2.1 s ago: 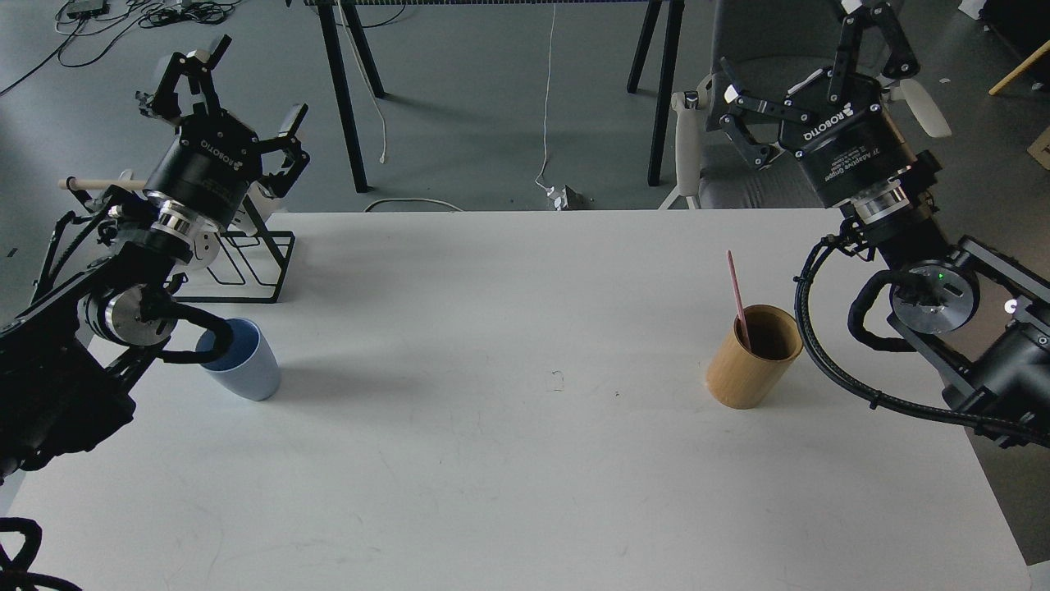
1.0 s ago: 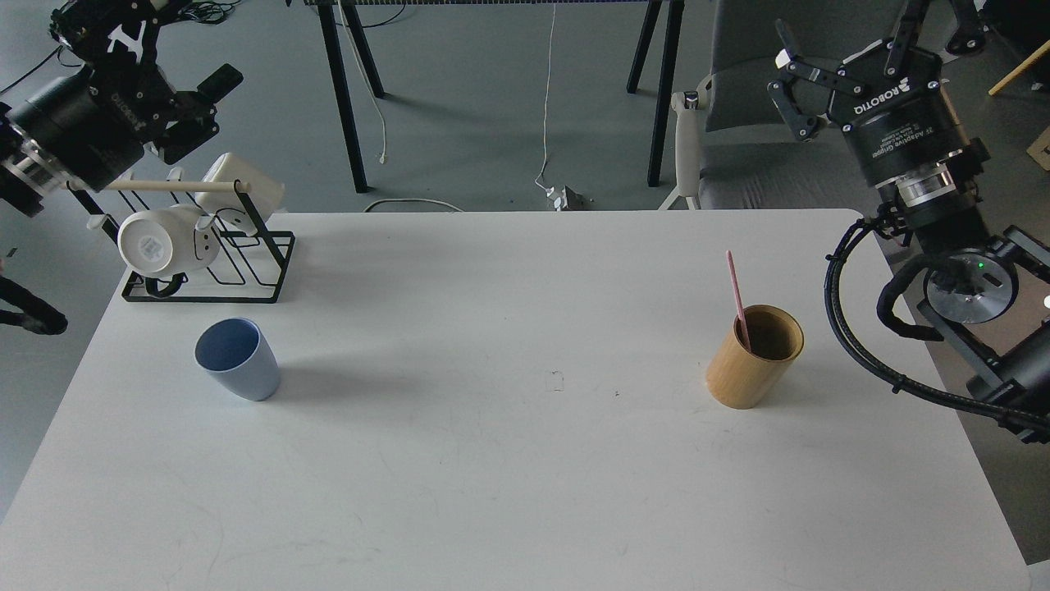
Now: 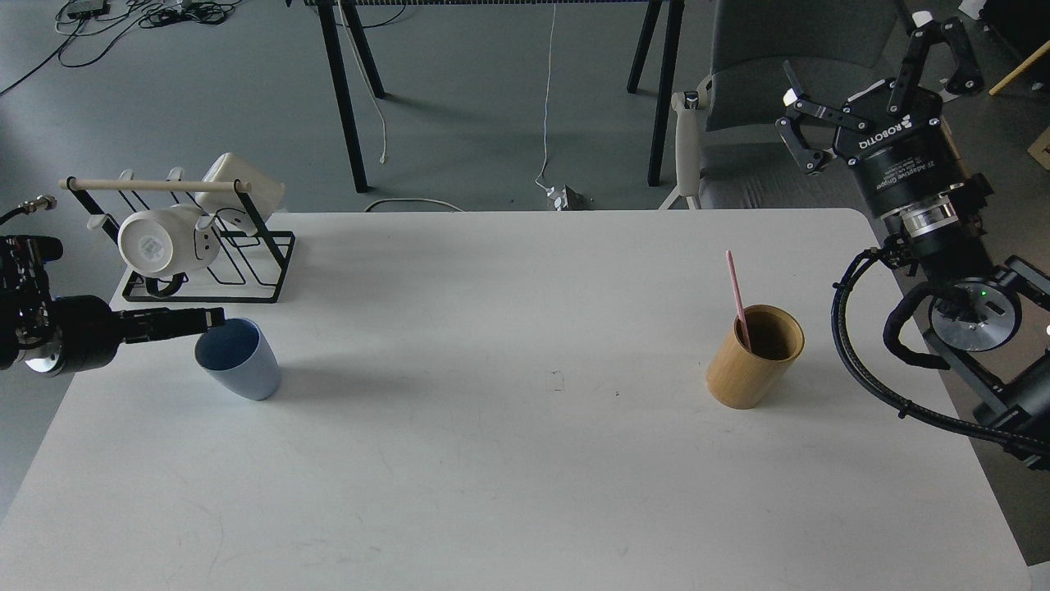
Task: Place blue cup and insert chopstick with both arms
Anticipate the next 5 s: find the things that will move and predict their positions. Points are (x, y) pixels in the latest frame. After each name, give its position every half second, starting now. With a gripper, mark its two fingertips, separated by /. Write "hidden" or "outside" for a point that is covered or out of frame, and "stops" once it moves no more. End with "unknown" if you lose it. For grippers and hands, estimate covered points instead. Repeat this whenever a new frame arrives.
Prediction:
blue cup: (240, 360) (240, 360) (240, 360) (255, 347) (352, 297) (500, 314) (526, 324) (532, 333) stops
robot's left gripper: (214, 315)/(161, 320) (216, 335)/(164, 340) (215, 350)/(183, 353) (213, 342)/(213, 342) (318, 262)/(318, 262) (489, 283)/(489, 283) (515, 295)/(514, 294) (521, 307)/(516, 303) (517, 314)/(508, 306) (514, 303)/(478, 288) (488, 207)/(450, 219)
robot's right gripper: (883, 0)/(787, 62) (896, 6)/(800, 68) (896, 14)/(801, 75) (897, 22)/(802, 82) (939, 6)/(840, 66) outside/(928, 35) outside/(934, 35) outside/(943, 34) outside/(941, 38) outside/(938, 38) outside/(907, 50)

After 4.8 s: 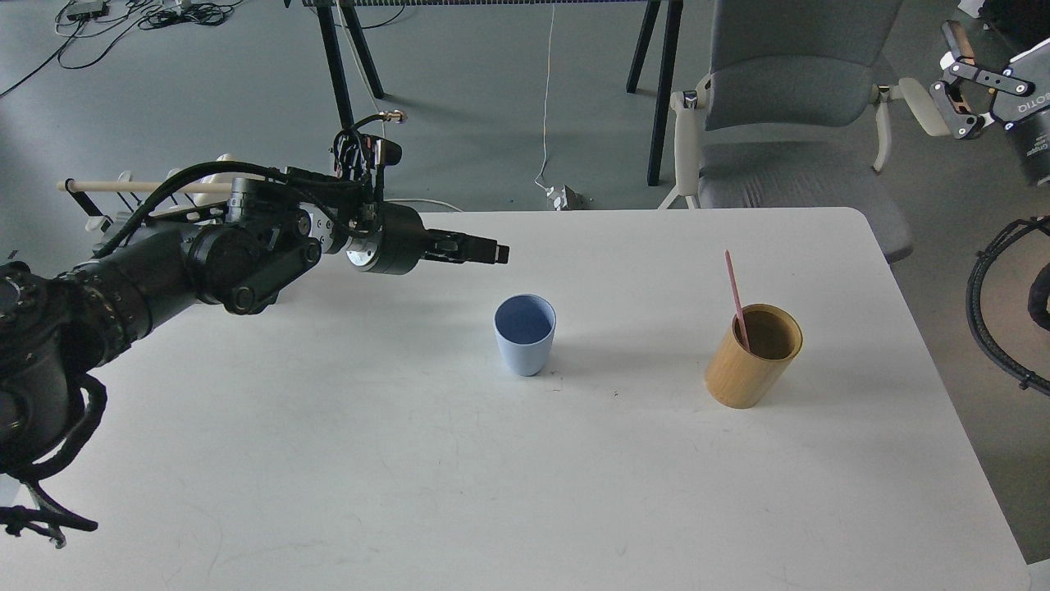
pink chopstick: (743, 318) (743, 318) (743, 318) (743, 318) (740, 321) (741, 319) (762, 304) (796, 184) (636, 214) (558, 234) (535, 248)
robot's left gripper: (499, 249)/(458, 248) (451, 63)/(444, 116) outside/(434, 60) (406, 21)/(430, 91) (403, 34)/(428, 102) (401, 40)/(425, 108) (400, 43)/(425, 110) (374, 73)/(397, 136) (365, 123)/(384, 181) (370, 137)/(390, 194) (369, 137)/(389, 194)
robot's right gripper: outside/(938, 25) (856, 48)/(872, 81) (732, 218)/(778, 193) (693, 287)/(733, 256) (690, 289)/(703, 279) (703, 280)/(706, 277) (722, 259)/(723, 259) (794, 124)/(794, 124) (604, 153)/(604, 153) (530, 176)/(530, 176) (498, 206)/(498, 206)

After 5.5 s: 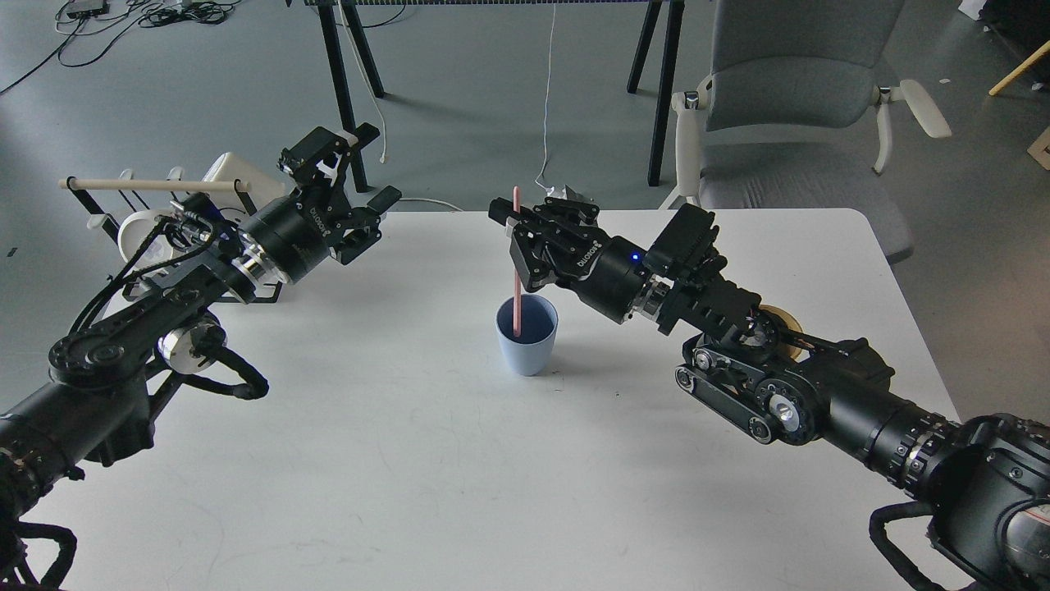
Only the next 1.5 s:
pink chopstick: (517, 264) (520, 288) (503, 315) (494, 321)
robot's left gripper: (377, 139)/(397, 196) (377, 139)/(397, 196) (375, 138)/(395, 195) (258, 65)/(307, 127)
robot's right gripper: (489, 209)/(490, 209) (482, 246)/(513, 217) (491, 145)/(539, 124) outside

